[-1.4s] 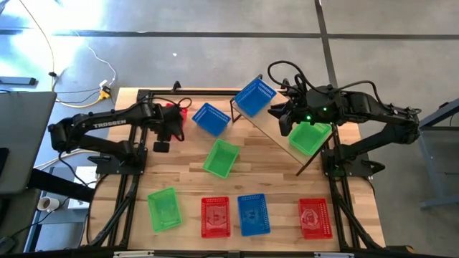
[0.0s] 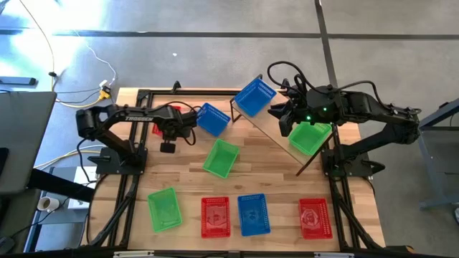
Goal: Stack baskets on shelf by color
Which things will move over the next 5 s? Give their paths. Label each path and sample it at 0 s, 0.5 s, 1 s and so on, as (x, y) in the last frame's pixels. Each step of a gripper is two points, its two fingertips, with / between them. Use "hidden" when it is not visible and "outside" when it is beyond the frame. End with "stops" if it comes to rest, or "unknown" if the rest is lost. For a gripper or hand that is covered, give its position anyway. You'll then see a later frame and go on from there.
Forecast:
red plastic basket: (167, 121) (178, 122) (190, 123) (202, 124) (220, 125) (228, 130) (232, 136) (234, 138) (239, 139) (249, 134) (258, 123)
robot's left gripper: (170, 136)/(170, 136) (169, 135)/(169, 135) (177, 138)/(177, 138) (196, 142)/(196, 142) (212, 142)/(212, 142) (215, 148)/(215, 148) (216, 150)/(216, 150) (219, 151)/(219, 151) (224, 150)/(220, 153) (224, 146)/(218, 153) (212, 139)/(209, 148)
robot's right gripper: (268, 111)/(270, 108) (268, 111)/(270, 108) (268, 111)/(270, 108) (267, 112)/(271, 106) (266, 108)/(270, 103) (256, 123)/(261, 119) (247, 135)/(252, 131) (250, 134)/(250, 134) (251, 132)/(251, 132) (259, 130)/(259, 130) (269, 117)/(269, 117)

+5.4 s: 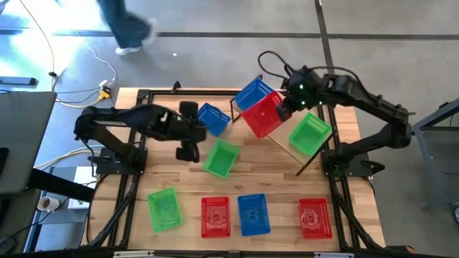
red plastic basket: (265, 115) (277, 110) (282, 110) (281, 112) (284, 113) (282, 114) stops
robot's left gripper: (200, 126)/(200, 136) (193, 122)/(193, 132) (190, 119)/(190, 130) (190, 119)/(190, 130) (190, 118)/(190, 129) (190, 118)/(190, 129) (190, 118)/(190, 129) (190, 118)/(190, 129) (187, 114)/(188, 125) (183, 110)/(185, 120) (181, 117)/(184, 125)
robot's right gripper: (280, 105)/(280, 105) (287, 96)/(287, 96) (289, 101)/(289, 101) (288, 103)/(288, 103) (292, 104)/(292, 104) (290, 105)/(290, 105) (290, 106)/(291, 104) (291, 103)/(293, 101) (289, 99)/(291, 97) (282, 114)/(284, 112) (272, 138)/(275, 136)

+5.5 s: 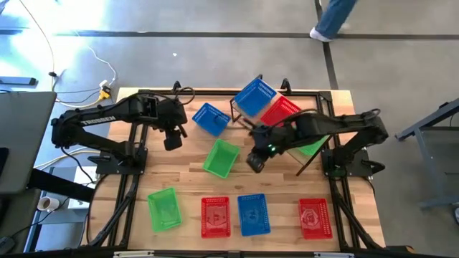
green plastic basket: (222, 158) (222, 158) (222, 158) (222, 158) (222, 157) (224, 153) (221, 153) (220, 149) (229, 140) (248, 125) (271, 119)
robot's right gripper: (249, 155)/(251, 153) (235, 163)/(235, 159) (232, 165)/(230, 160) (233, 168)/(229, 163) (234, 168)/(230, 163) (233, 164)/(233, 163) (225, 166)/(225, 166) (225, 164)/(225, 164) (241, 155)/(241, 155) (253, 138)/(253, 138) (285, 130)/(285, 130)

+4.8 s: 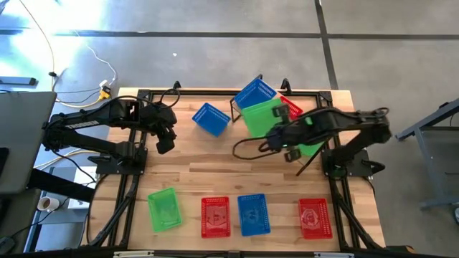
green plastic basket: (264, 118) (282, 120) (300, 121) (308, 126) (311, 126) (312, 128) (312, 130) (313, 129) (311, 131) stops
robot's right gripper: (274, 132)/(274, 132) (299, 130)/(299, 130) (311, 132)/(311, 132) (318, 138)/(318, 138) (320, 137)/(320, 137) (322, 139)/(322, 139) (322, 139)/(322, 139) (322, 138)/(322, 138) (322, 138)/(321, 136) stops

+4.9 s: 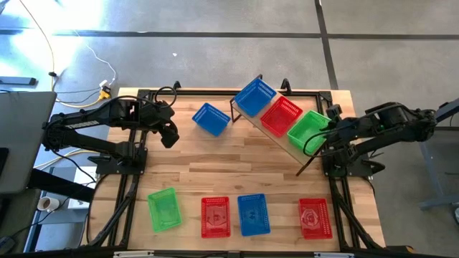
red plastic basket: (215, 217) (215, 217) (215, 217) (215, 217) (215, 217) (215, 217) (215, 217) (215, 217) (215, 217) (212, 220) (207, 223)
robot's left gripper: (171, 122)/(176, 129) (171, 122)/(176, 129) (172, 123)/(177, 129) (185, 126)/(190, 132) (187, 145)/(193, 151) (188, 164)/(195, 169) (193, 183)/(200, 188) (195, 195)/(202, 200) (196, 203)/(203, 208) (198, 208)/(205, 212) (202, 208)/(203, 209)
robot's right gripper: (323, 137)/(321, 132) (323, 139)/(322, 133) (306, 138)/(307, 132) (291, 136)/(292, 133) (282, 141)/(285, 139) stops

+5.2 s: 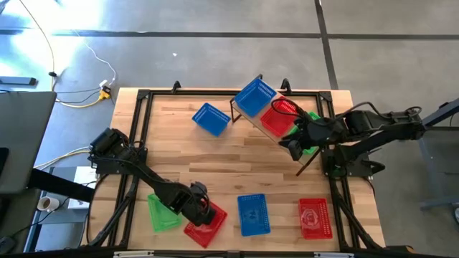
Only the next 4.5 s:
red plastic basket: (205, 224) (208, 195) (212, 166) (215, 138) (219, 130) (216, 128) (213, 130) (212, 130) (215, 131) (218, 132)
robot's left gripper: (203, 208)/(203, 208) (207, 190)/(207, 190) (209, 151)/(209, 151) (212, 122)/(212, 122) (218, 114)/(218, 114) (216, 111)/(216, 111) (214, 114)/(214, 114) (213, 113)/(213, 113) (216, 114)/(216, 114) (220, 115)/(220, 115)
robot's right gripper: (279, 143)/(281, 140) (272, 144)/(274, 141) (265, 147)/(267, 144) (256, 138)/(259, 135) (251, 124)/(255, 122) (249, 106)/(252, 103) (237, 105)/(242, 101) (226, 123)/(232, 119) (229, 125)/(234, 121) (233, 125)/(235, 123)

